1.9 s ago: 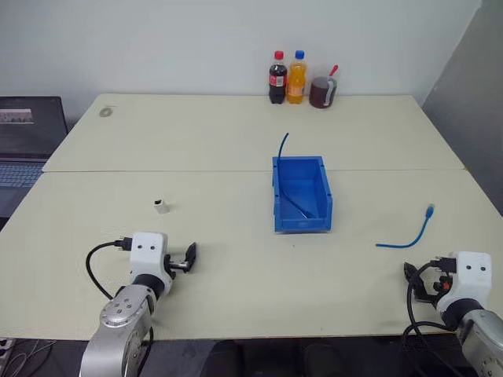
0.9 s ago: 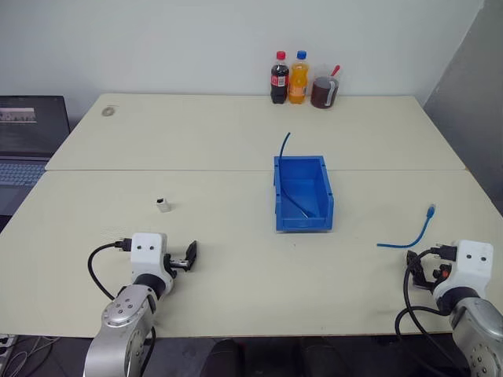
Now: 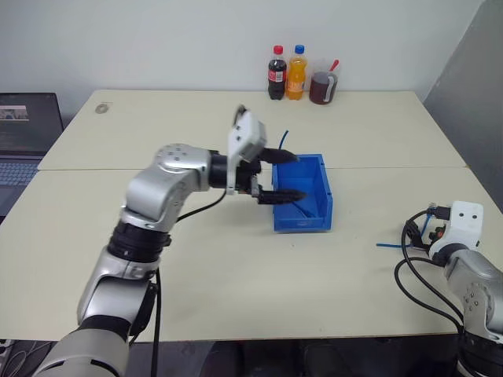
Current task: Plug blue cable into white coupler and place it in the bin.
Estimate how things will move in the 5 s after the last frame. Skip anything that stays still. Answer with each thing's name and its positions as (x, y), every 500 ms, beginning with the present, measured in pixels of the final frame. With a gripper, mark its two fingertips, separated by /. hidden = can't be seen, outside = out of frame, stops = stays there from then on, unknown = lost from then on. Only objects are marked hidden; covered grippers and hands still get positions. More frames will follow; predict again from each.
blue ethernet cable: (417, 236) (417, 236) (418, 235) (464, 237) (368, 243) (333, 258) (325, 257) (326, 257) (327, 257) (331, 258) (333, 258)
white coupler: hidden (163, 205) (163, 205) hidden (163, 203) (163, 203) (163, 203) (164, 201) (164, 200) (171, 197) (174, 196)
left gripper: (299, 158)/(307, 195) (318, 174)/(323, 210) (320, 171)/(325, 210) (281, 175)/(290, 213) (212, 258)/(234, 291) (212, 273)/(243, 302) (219, 267)/(248, 298) (217, 255)/(238, 287) (221, 243)/(232, 274) (260, 238)/(264, 271) (282, 236)/(282, 270)
right gripper: (407, 221)/(451, 223) (403, 220)/(442, 221) (417, 222)/(424, 221) (444, 219)/(447, 216) (345, 237)/(346, 234) (310, 257)/(310, 254) (302, 257)/(303, 254) (313, 266)/(317, 243) (319, 274)/(327, 235) (326, 272)/(340, 238) (330, 269)/(348, 237)

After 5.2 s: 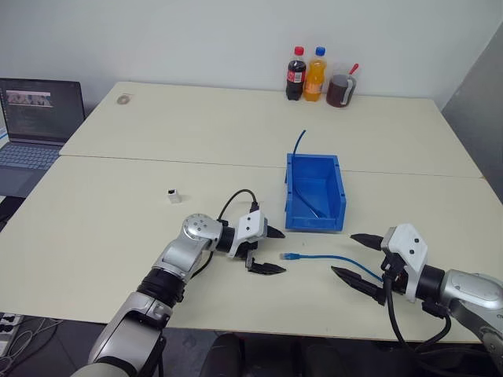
blue ethernet cable: (333, 258) (333, 260) (336, 255) (360, 220) (379, 194) (380, 200) (381, 196) (383, 189) (377, 186) stops
left gripper: (285, 236)/(286, 270) (285, 252)/(285, 263) (288, 252)/(288, 257) (301, 232)/(301, 236) (312, 217)/(312, 221) (313, 223)/(313, 226) (311, 221)/(312, 226) (279, 211)/(289, 223) (183, 215)/(220, 223) (143, 215)/(186, 217) (150, 205)/(185, 206)
right gripper: (331, 267)/(350, 236) (330, 265)/(350, 234) (328, 259)/(346, 232) (319, 238)/(328, 224) (312, 220)/(314, 216) (314, 218)/(315, 215) (318, 219)/(319, 216) stops

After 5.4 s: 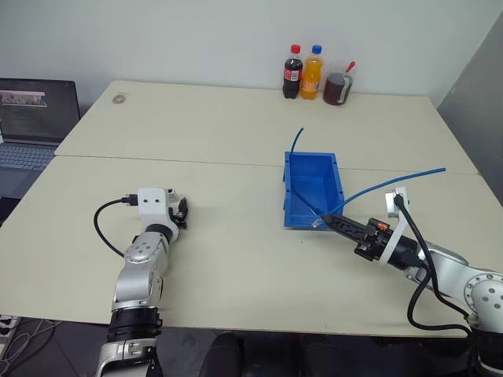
blue ethernet cable: (376, 188) (363, 192) (348, 197) (333, 203) (332, 208) (330, 213) (328, 215) (330, 215) (331, 214) (330, 216) (327, 219)
white coupler: (171, 196) (209, 212) (256, 234) (296, 254) (296, 256) (296, 258) stops
left gripper: (156, 196)/(185, 197) (200, 213)/(217, 217) (251, 232)/(260, 240) (292, 250)/(295, 262) (293, 251)/(295, 263) (294, 253)/(295, 265) (294, 254)/(296, 267) stops
right gripper: (321, 218)/(322, 214) (314, 226)/(316, 221) (307, 236)/(308, 230) (298, 243)/(299, 236) (297, 247)/(298, 240) (296, 251)/(297, 244) (295, 253)/(296, 245) (298, 251)/(299, 244) (300, 250)/(302, 242) (298, 251)/(300, 243) (295, 254)/(297, 246)

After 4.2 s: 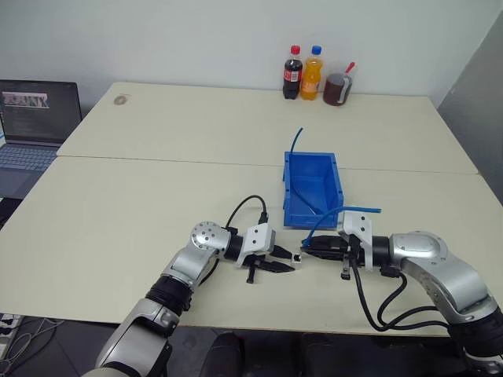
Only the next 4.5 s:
blue ethernet cable: (331, 214) (329, 217) (327, 220) (324, 223) (322, 225) (319, 225) (319, 222) (344, 180) (338, 130) (311, 146)
white coupler: (296, 262) (296, 262) (296, 262) (295, 262) (294, 262) (293, 262) (294, 260) (302, 227) (307, 185) (315, 194)
left gripper: (294, 256)/(296, 269) (293, 256)/(295, 269) (292, 256)/(294, 269) (291, 256)/(293, 269) (291, 256)/(292, 269) (290, 256)/(292, 269) (292, 250)/(294, 266) (285, 221)/(292, 246) (261, 192)/(281, 221) (236, 186)/(262, 204)
right gripper: (300, 249)/(302, 241) (297, 252)/(299, 244) (295, 254)/(296, 247) (293, 256)/(294, 249) (292, 258)/(293, 250) (291, 258)/(292, 250) (291, 257)/(293, 249) (304, 220)/(306, 214) (316, 160)/(318, 157) (330, 151)/(349, 143)

